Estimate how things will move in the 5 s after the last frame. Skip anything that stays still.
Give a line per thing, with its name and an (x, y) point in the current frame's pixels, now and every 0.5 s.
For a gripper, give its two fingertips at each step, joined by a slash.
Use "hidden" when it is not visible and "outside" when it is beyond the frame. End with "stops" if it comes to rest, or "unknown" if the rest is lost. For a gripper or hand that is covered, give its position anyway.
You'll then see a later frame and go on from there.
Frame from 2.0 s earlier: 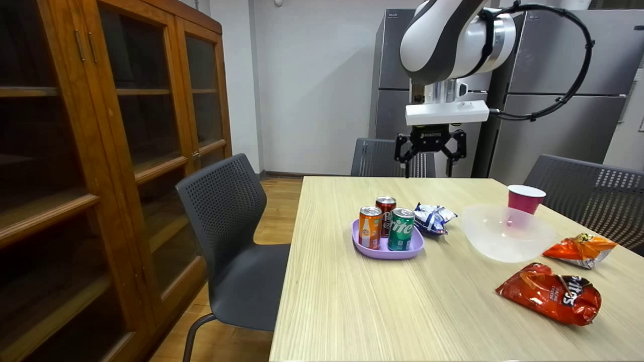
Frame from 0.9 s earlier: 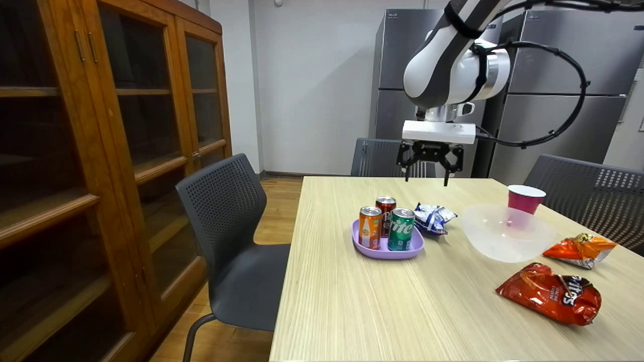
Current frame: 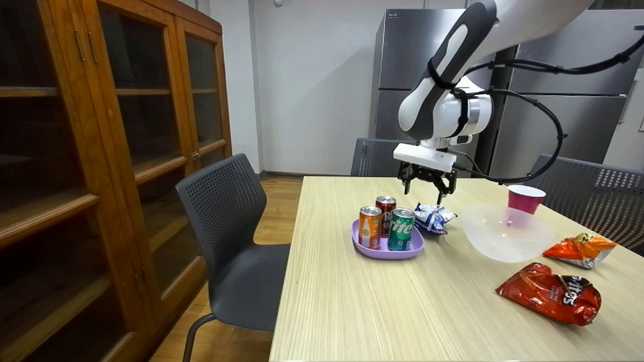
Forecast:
blue and white snack bag: (433, 219) (433, 219) (433, 219) (432, 219) (431, 218) (428, 209) (424, 199) (421, 189) (443, 183) (467, 193) (487, 207)
gripper: (438, 203)/(407, 194) (438, 211)/(410, 201) (442, 218)/(415, 207) (440, 220)/(413, 207) (432, 219)/(416, 211) (424, 214)/(423, 214) (421, 207)/(421, 207) (421, 188)/(421, 188) (445, 178)/(444, 178) (473, 190)/(472, 190) (490, 206)/(490, 206)

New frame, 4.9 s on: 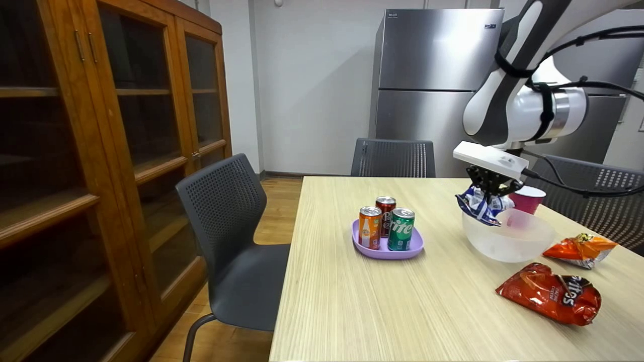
blue and white snack bag: (484, 205) (494, 214) (500, 222) (503, 226) (498, 227) stops
gripper: (486, 203)/(486, 203) (499, 212)/(499, 211) (502, 222)/(502, 222) (503, 228)/(502, 228) (496, 229)/(495, 228) (499, 231)/(486, 227) (511, 222)/(478, 211) (527, 212)/(485, 202) (557, 215)/(505, 209) (575, 230)/(522, 232) (582, 243)/(537, 250)

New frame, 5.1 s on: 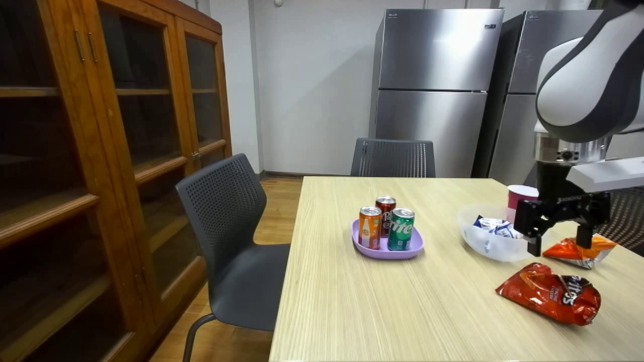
red Doritos bag: (550, 294) (550, 294) (550, 294) (550, 294) (550, 293) (547, 289) (538, 278) (524, 252) (509, 226) (494, 204) (484, 198)
gripper: (580, 246)/(537, 254) (561, 256)/(527, 268) (555, 262)/(532, 277) (563, 266)/(549, 282) (559, 276)/(552, 285) (554, 281)/(554, 282) (544, 271)/(544, 271) (529, 239)/(529, 239) (515, 216)/(514, 216) (500, 196)/(500, 196) (489, 191)/(489, 191)

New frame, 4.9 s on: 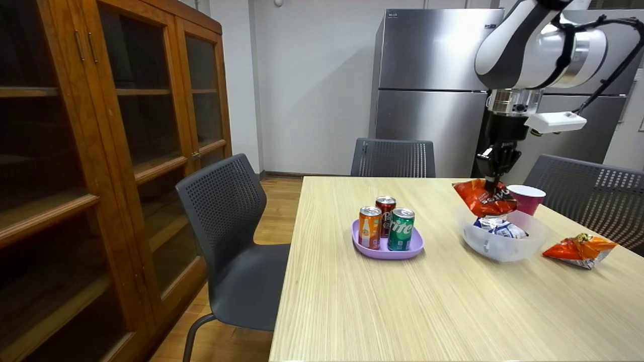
red Doritos bag: (485, 197) (481, 207) stops
gripper: (490, 191)/(490, 191) (484, 200)/(484, 200) (480, 209)/(480, 209) (489, 205)/(474, 207) (507, 188)/(477, 191) (537, 184)/(500, 185) (566, 193)/(521, 190) (566, 195)/(521, 191) (585, 207)/(537, 202) (592, 221)/(544, 215) (589, 231)/(542, 223)

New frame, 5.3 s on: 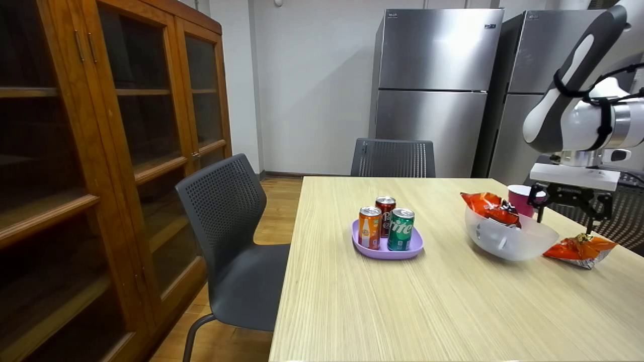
orange snack bag: (581, 250) (581, 250) (581, 250) (581, 250) (581, 250) (581, 250) (581, 250) (578, 249) (570, 245) (573, 243) (582, 230)
gripper: (588, 232)/(542, 223) (583, 226)/(538, 216) (583, 219)/(539, 209) (591, 223)/(546, 212) (592, 233)/(547, 222) (593, 239)/(547, 228) (591, 241)/(546, 229) (583, 242)/(547, 233) (570, 240)/(560, 237) (570, 237)/(570, 237) (584, 227)/(583, 227)

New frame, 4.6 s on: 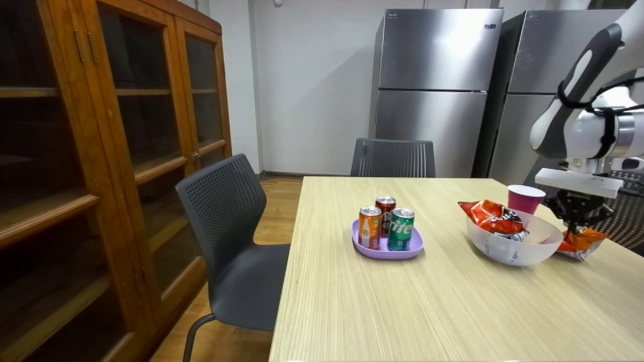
orange snack bag: (574, 242) (584, 227) (581, 211) (566, 201) (552, 204) (542, 212) (538, 221) (534, 230) stops
gripper: (573, 237)/(572, 236) (585, 223)/(585, 223) (580, 204)/(579, 204) (562, 192)/(562, 192) (549, 196)/(549, 196) (535, 206)/(535, 206) (534, 221)/(534, 221) (534, 228)/(534, 228) (543, 228)/(528, 224) (561, 215)/(520, 206) (566, 196)/(518, 187)

